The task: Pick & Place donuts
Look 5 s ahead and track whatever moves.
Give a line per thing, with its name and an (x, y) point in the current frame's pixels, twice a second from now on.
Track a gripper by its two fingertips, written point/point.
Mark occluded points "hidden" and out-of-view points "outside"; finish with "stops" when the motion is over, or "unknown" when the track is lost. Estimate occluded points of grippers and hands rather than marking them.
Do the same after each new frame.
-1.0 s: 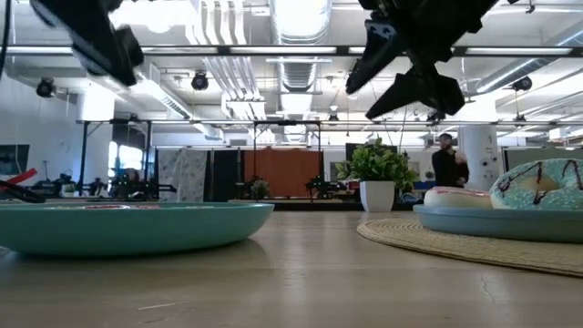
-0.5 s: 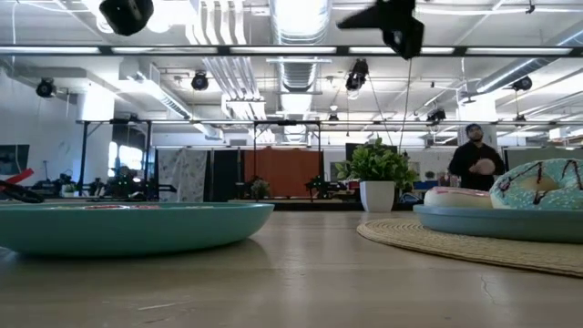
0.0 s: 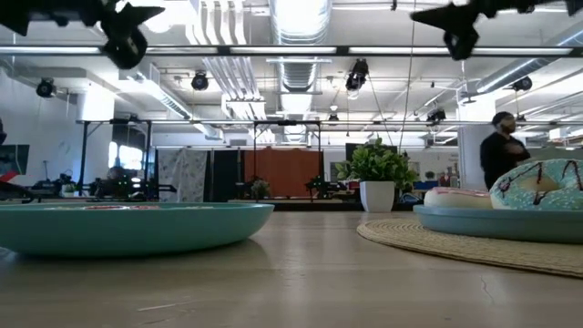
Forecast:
robot's left gripper: (163, 5)/outside (149, 69)/(142, 52) (148, 98)/(143, 83) (148, 103)/(144, 88) (147, 92)/(141, 76) (144, 88)/(135, 81) stops
robot's right gripper: outside/(408, 14) (457, 39)/(449, 64) (460, 64)/(452, 87) (460, 82)/(452, 104) (459, 82)/(452, 104) (459, 82)/(452, 104) (459, 81)/(452, 103) (459, 81)/(452, 103) (473, 72)/(458, 84) (475, 80)/(458, 89) (475, 81)/(458, 90)

